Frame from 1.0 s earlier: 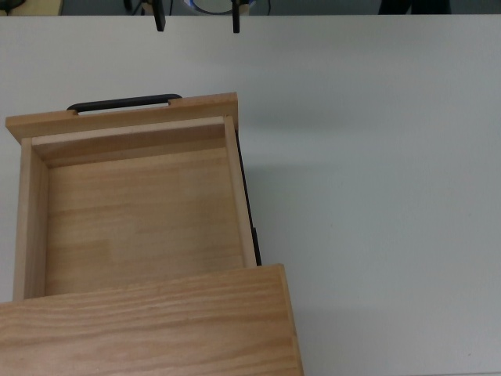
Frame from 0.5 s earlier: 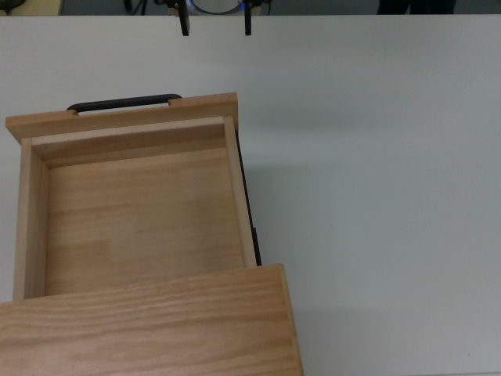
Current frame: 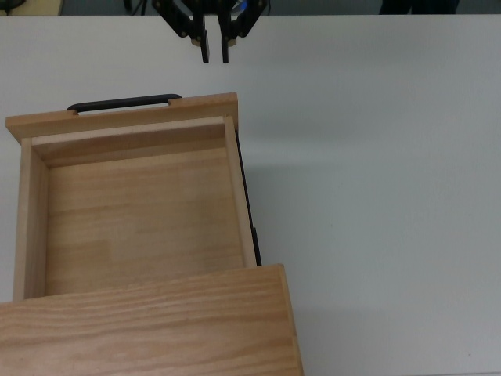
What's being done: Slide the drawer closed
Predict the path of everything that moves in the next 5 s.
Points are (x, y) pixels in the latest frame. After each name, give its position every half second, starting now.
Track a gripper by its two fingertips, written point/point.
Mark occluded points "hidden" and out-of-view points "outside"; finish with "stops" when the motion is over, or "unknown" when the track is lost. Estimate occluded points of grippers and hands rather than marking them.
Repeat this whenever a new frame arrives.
wooden drawer with black handle: (134, 201) (134, 202) (134, 206) (136, 234) (141, 312) (145, 367) (146, 374) stops
gripper: (207, 60)/(224, 60) (180, 82)/(180, 82) (175, 97)/(176, 97) (173, 119)/(173, 119) (167, 198)/(168, 198) (175, 257)/(176, 257) (197, 269)/(198, 269) (197, 206)/(198, 206) (194, 89)/(213, 89) (128, 14)/(182, 19) (116, 2)/(182, 9)

